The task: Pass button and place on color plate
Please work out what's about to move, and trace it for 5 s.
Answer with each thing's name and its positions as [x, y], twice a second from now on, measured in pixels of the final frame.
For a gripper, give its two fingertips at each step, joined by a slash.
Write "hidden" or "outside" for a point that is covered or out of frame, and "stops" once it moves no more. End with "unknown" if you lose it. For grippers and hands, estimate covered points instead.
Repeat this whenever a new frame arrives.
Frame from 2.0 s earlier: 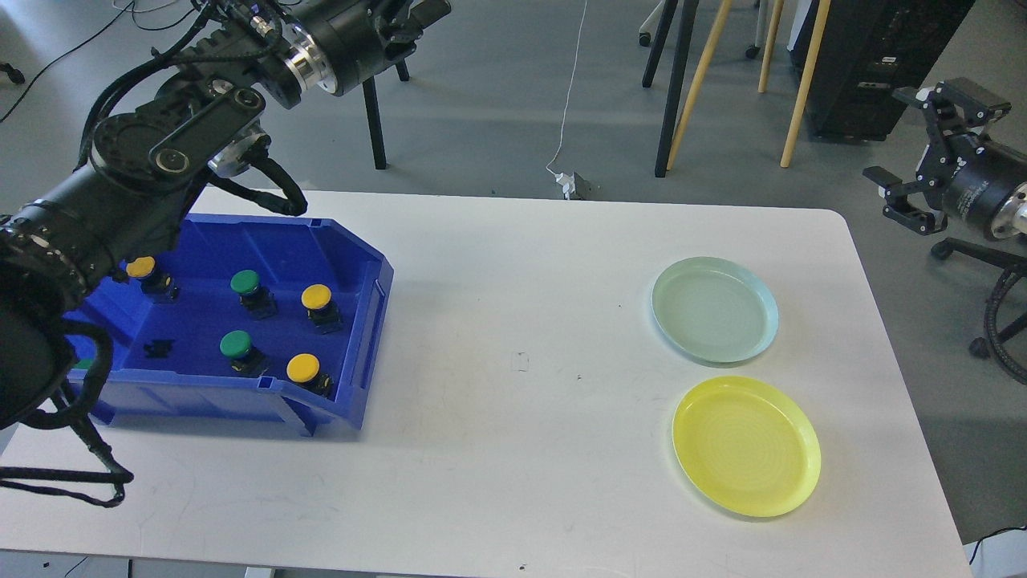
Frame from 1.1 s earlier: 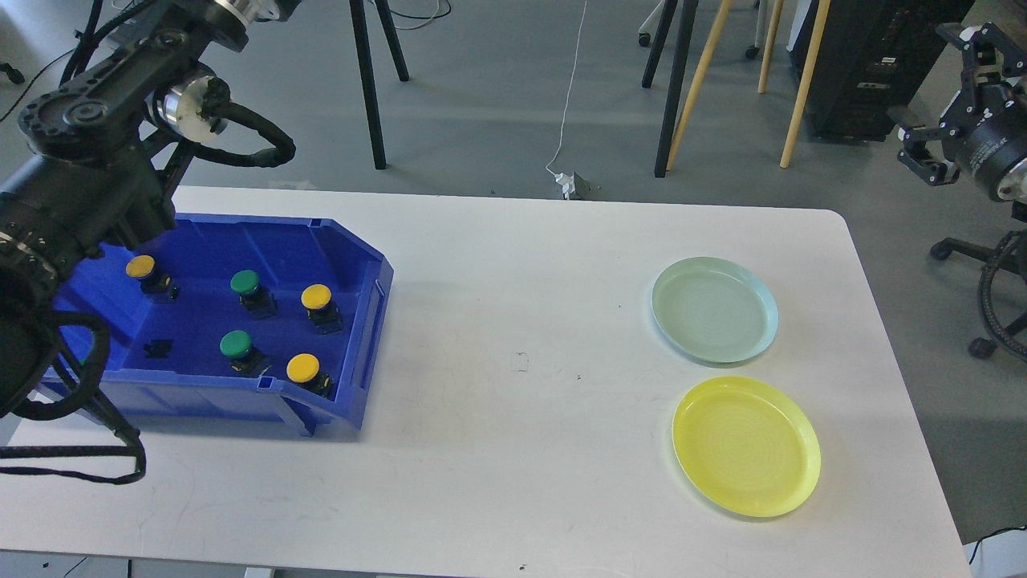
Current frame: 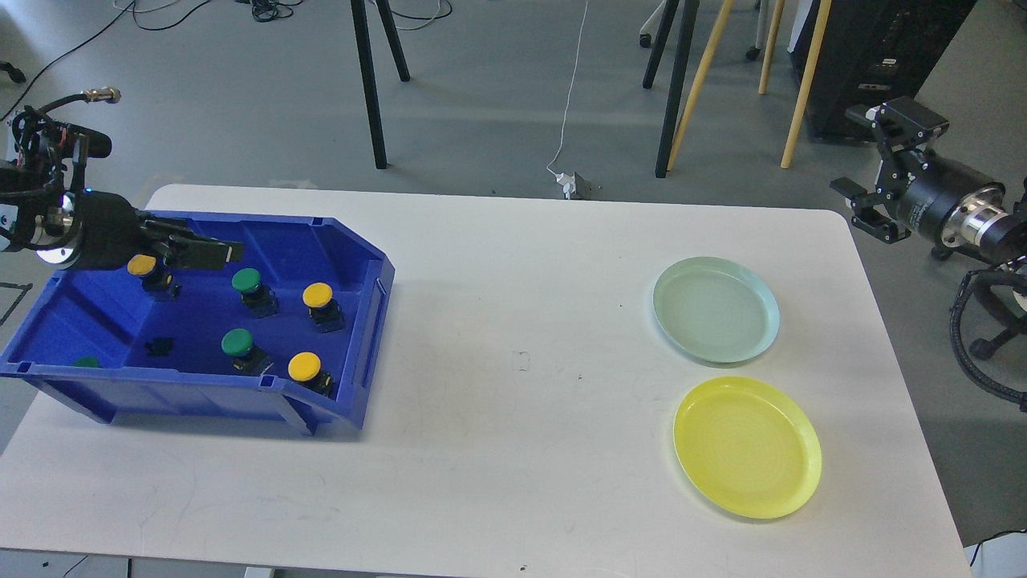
green push button: [252, 294] [252, 294] [252, 294] [252, 294] [252, 294] [252, 294] [251, 294] [189, 280] [125, 268] [128, 263] [137, 252]
robot's left gripper: [230, 253]/[175, 234] [232, 287]/[175, 268] [247, 287]/[191, 270] [254, 298]/[195, 285] [265, 295]/[208, 284] [261, 290]/[217, 284] [236, 292]/[218, 290] [186, 267]/[167, 266] [90, 269]/[69, 268] [122, 236]/[103, 234] [123, 266]/[106, 262]
robot's right gripper: [852, 113]/[836, 180] [850, 113]/[834, 179] [850, 114]/[834, 181] [843, 117]/[828, 182] [843, 119]/[828, 184] [839, 120]/[824, 185] [836, 122]/[823, 187] [826, 131]/[814, 194] [796, 140]/[787, 202] [790, 153]/[786, 213] [787, 155]/[783, 215]

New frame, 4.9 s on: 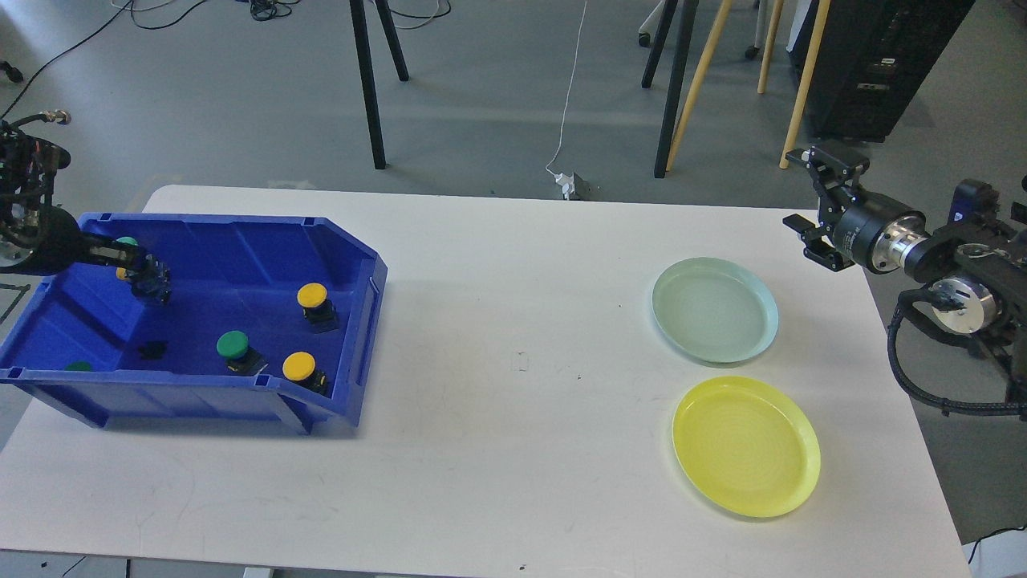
green push button: [140, 265] [129, 209] hidden [510, 3] [539, 10] [572, 14] [550, 5] [556, 2] hidden hidden hidden
robot's left gripper: [121, 261]/[102, 258] [102, 196]/[83, 191] outside outside outside outside outside outside outside stops
robot's right gripper: [790, 155]/[786, 215] [772, 156]/[769, 215] [751, 100]/[740, 165] [657, 42]/[633, 114] outside/[554, 75] outside/[538, 59] outside/[547, 36] outside/[555, 32] outside/[559, 2] outside outside

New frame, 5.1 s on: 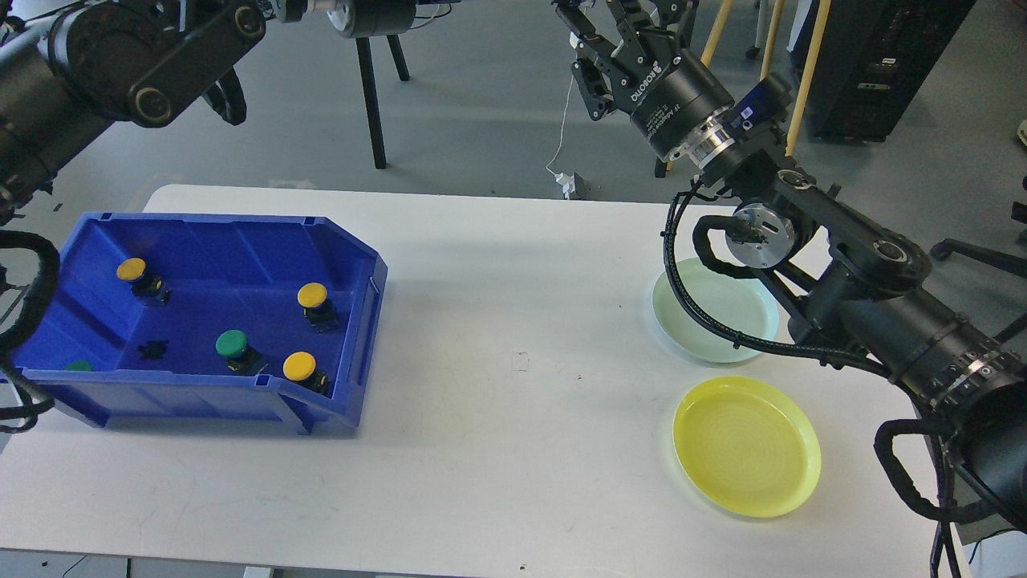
green push button: hidden hidden hidden [676, 159] [700, 237] [709, 282] [711, 292] stops
robot's left gripper: outside outside outside/[419, 6] outside outside outside [285, 25]/[229, 24] [260, 237]/[206, 218] [320, 326]/[274, 304] [326, 318]/[278, 300] [336, 310]/[295, 295]
robot's right gripper: outside outside outside [694, 163]/[692, 167] [733, 276]/[731, 288] [727, 272]/[721, 315] [722, 194]/[705, 243] [743, 103]/[721, 159] [746, 98]/[727, 154] stops

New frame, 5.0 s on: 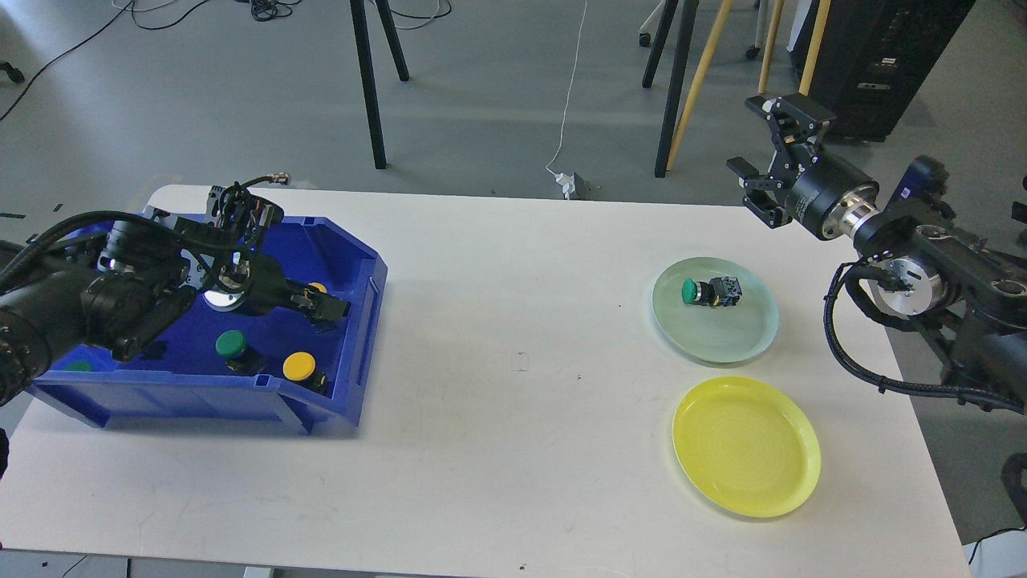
yellow push button: [318, 307] [321, 307] [248, 265] [193, 217] [334, 3] [502, 0] [556, 0] [573, 2] [567, 2] [574, 15] [626, 121]
robot's left gripper: [335, 310]/[296, 296] [317, 305]/[301, 300] [250, 266]/[232, 261] [186, 227]/[167, 221] outside outside outside outside outside outside/[484, 8] outside
robot's right gripper: [749, 103]/[731, 158] [744, 105]/[727, 160] [731, 113]/[717, 168] [703, 107]/[692, 163] [636, 39]/[616, 103] outside/[540, 56] outside/[533, 41] outside/[547, 13] outside outside [650, 111]/[648, 118]

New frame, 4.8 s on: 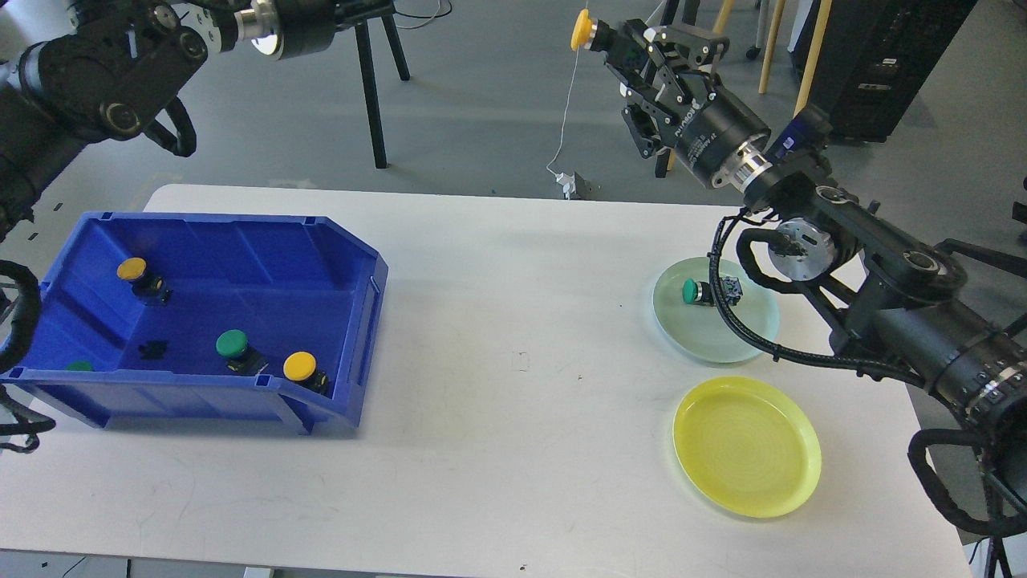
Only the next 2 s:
yellow push button: [605, 35] [661, 266] [741, 409] [772, 419] [750, 413]
robot's left gripper: outside/[386, 12] outside outside outside outside
robot's right gripper: [620, 36]/[617, 42] [673, 250]/[673, 256] [751, 398]/[752, 406] [787, 399]/[790, 434] [794, 383]/[796, 440]

